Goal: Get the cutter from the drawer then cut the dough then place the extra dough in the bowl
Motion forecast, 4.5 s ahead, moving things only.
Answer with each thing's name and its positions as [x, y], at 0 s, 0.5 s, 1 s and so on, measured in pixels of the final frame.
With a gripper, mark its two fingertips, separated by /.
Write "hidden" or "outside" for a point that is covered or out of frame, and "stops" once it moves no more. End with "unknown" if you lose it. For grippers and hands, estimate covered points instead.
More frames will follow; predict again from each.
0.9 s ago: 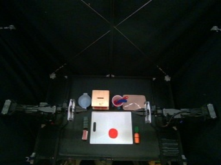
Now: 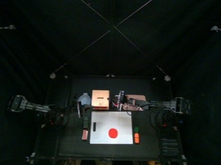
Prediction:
wooden drawer with red front: [101, 104] [101, 104] [101, 104] [101, 104] [101, 104] [101, 104] [101, 104] [101, 105] [100, 106] [100, 108]
left gripper: [94, 108]/[93, 107] [97, 110]/[97, 109] [100, 111]/[99, 110] [101, 111]/[100, 110] [102, 111]/[101, 109] [103, 110]/[102, 107] [103, 110]/[103, 109] [103, 110]/[103, 109] [103, 112]/[103, 111] [103, 115]/[102, 114]
right gripper: [107, 99]/[107, 99] [100, 99]/[100, 100] [96, 100]/[96, 100] [96, 100]/[96, 100] stops

